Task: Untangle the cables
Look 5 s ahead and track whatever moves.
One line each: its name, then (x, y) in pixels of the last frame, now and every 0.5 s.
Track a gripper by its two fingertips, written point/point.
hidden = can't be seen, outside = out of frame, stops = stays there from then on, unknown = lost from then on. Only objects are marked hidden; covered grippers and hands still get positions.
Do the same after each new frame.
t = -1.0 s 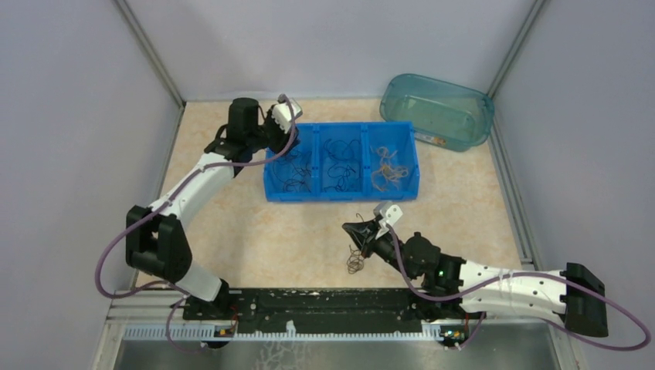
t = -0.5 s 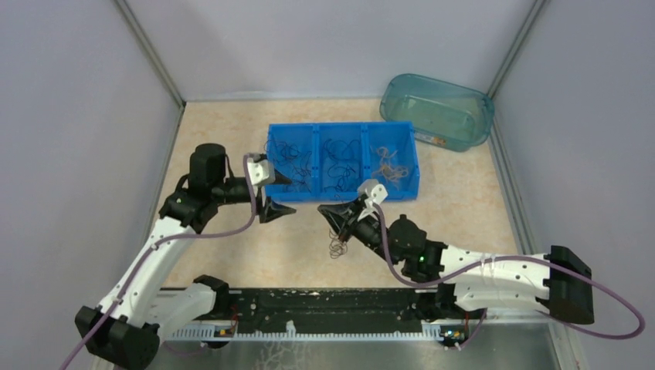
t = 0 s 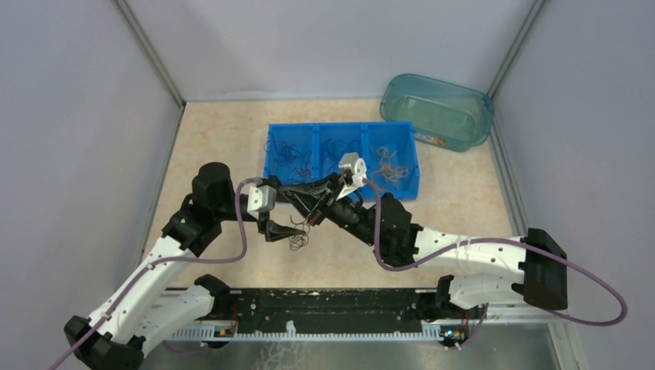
thin dark brown cable: (299, 236) (298, 245) (301, 234) (302, 229) (301, 212) (301, 187) (300, 173) (295, 174) stops
robot's left gripper: (307, 204)/(306, 232) (306, 216)/(306, 216) (303, 194)/(303, 194) (305, 194)/(305, 194) (302, 184)/(302, 184) (295, 166)/(295, 166) (300, 135)/(300, 135) (288, 125)/(291, 128) (281, 126)/(299, 146) (235, 141)/(259, 151) (233, 174)/(256, 181)
robot's right gripper: (280, 187)/(280, 186) (272, 201)/(286, 177) (338, 223)/(350, 198) (288, 218)/(300, 196) (286, 219)/(292, 208) (311, 240)/(319, 228) (328, 224)/(353, 207) (349, 206)/(378, 195) (359, 194)/(391, 186) (415, 172)/(446, 181) (439, 178)/(468, 191)

